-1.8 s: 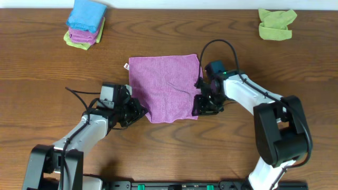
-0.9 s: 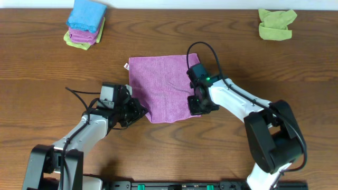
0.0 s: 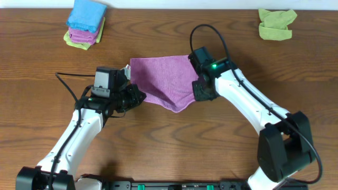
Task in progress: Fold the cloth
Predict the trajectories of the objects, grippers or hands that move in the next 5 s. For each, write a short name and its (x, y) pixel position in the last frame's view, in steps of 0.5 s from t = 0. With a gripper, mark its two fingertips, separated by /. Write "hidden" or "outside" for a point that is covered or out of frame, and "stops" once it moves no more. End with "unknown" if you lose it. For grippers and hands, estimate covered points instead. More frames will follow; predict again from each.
purple cloth: (166, 81) (166, 81) (167, 82) (166, 79) (165, 78) (164, 77) (163, 77) (163, 77) (163, 77) (163, 74) (162, 70)
left gripper: (146, 94)/(145, 97) (144, 97)/(143, 99) (144, 97)/(143, 99) (135, 92)/(135, 94) (133, 88)/(133, 90) (133, 84)/(132, 87) (133, 82)/(133, 84) (134, 82)/(134, 84) (135, 82)/(134, 84) (133, 72)/(133, 75) (133, 57)/(133, 60)
right gripper: (197, 97)/(200, 98) (198, 98)/(200, 98) (199, 100)/(202, 101) (195, 94)/(198, 95) (193, 87)/(195, 88) (190, 80)/(192, 82) (187, 75)/(189, 77) (186, 75)/(188, 77) (187, 75)/(188, 77) (188, 65)/(189, 67) (191, 57)/(192, 59)

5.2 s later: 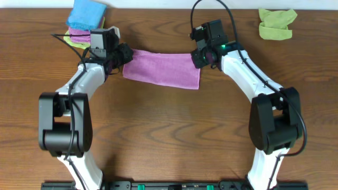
left gripper: (133, 51)/(133, 54) (131, 49)/(132, 52) (129, 47)/(129, 50) (129, 54)/(128, 57) (128, 56)/(127, 58) (129, 57)/(128, 59) (131, 66)/(130, 68) (131, 68)/(130, 70) (130, 66)/(129, 68) (131, 61)/(130, 64) (132, 56)/(131, 58)
right gripper: (192, 54)/(193, 56) (189, 51)/(191, 54) (189, 52)/(190, 54) (189, 60)/(190, 62) (190, 62)/(191, 64) (190, 62)/(191, 64) (191, 69)/(192, 71) (191, 65)/(192, 67) (186, 68)/(187, 70) (186, 67)/(187, 69) (187, 65)/(188, 67)

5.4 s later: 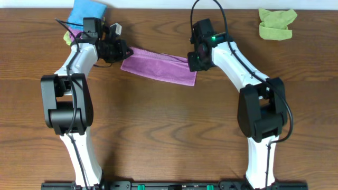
right gripper: (189, 62)/(190, 64) (186, 65)/(188, 69) (183, 67)/(187, 72) (181, 67)/(186, 73) (179, 66)/(184, 73) (179, 67)/(185, 74) (182, 68)/(188, 76) (182, 69)/(187, 77) (180, 69)/(186, 77) (181, 67)/(186, 75) (181, 65)/(186, 72)

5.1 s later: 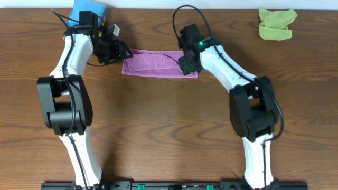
purple cloth: (160, 64) (160, 64) (160, 64) (160, 64) (160, 64) (165, 69) (172, 72) (178, 75) stops
left gripper: (131, 51)/(133, 56) (138, 56)/(138, 62) (135, 58)/(135, 63) (133, 60)/(132, 63) (133, 65)/(130, 68) (137, 68)/(134, 71) (143, 73)/(140, 76) (149, 79)/(146, 81) stops
right gripper: (181, 64)/(186, 72) (184, 58)/(190, 66) (184, 60)/(189, 68) (182, 63)/(187, 71) (181, 65)/(186, 72) (187, 71)/(193, 79) (195, 70)/(200, 77) (203, 69)/(208, 76) (209, 69)/(212, 75) (215, 70)/(216, 73) (215, 70)/(216, 73)

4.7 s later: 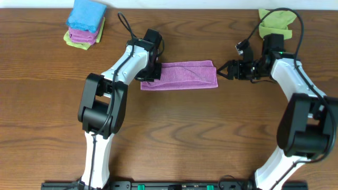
purple cloth: (179, 76) (179, 76) (179, 76) (181, 76) (184, 76) (186, 75) (182, 76) (174, 80) (170, 82) (168, 84) (163, 89)
left gripper: (150, 80)/(147, 82) (150, 80)/(147, 82) (150, 80)/(147, 82) (145, 71)/(143, 76) (139, 60)/(138, 68) (133, 49)/(133, 61) stops
right gripper: (217, 71)/(218, 73) (213, 70)/(214, 73) (202, 74)/(203, 76) (196, 74)/(197, 76) (190, 74)/(192, 76) (185, 73)/(187, 76) (177, 76)/(180, 78) (168, 82)/(171, 84) (165, 83)/(168, 85) (159, 87)/(162, 89) (150, 96)/(153, 98)

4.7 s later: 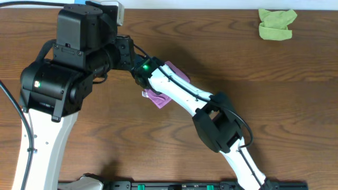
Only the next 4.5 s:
purple cloth: (166, 85) (161, 91) stops
left gripper: (131, 50)/(131, 62) (131, 50)/(131, 62) (132, 43)/(132, 56) (133, 35)/(133, 48) (128, 38)/(128, 51) (119, 49)/(119, 60) (118, 65)/(117, 74) (142, 94)/(140, 101) (143, 98)/(151, 104) (144, 97)/(151, 101)
right gripper: (155, 90)/(157, 92) (147, 100)/(150, 102) (144, 102)/(149, 105) (140, 105)/(147, 110) (148, 95)/(157, 101) (165, 76)/(173, 83) (179, 61)/(186, 68) (178, 61)/(184, 69) (176, 67)/(182, 74) (173, 71)/(179, 79)

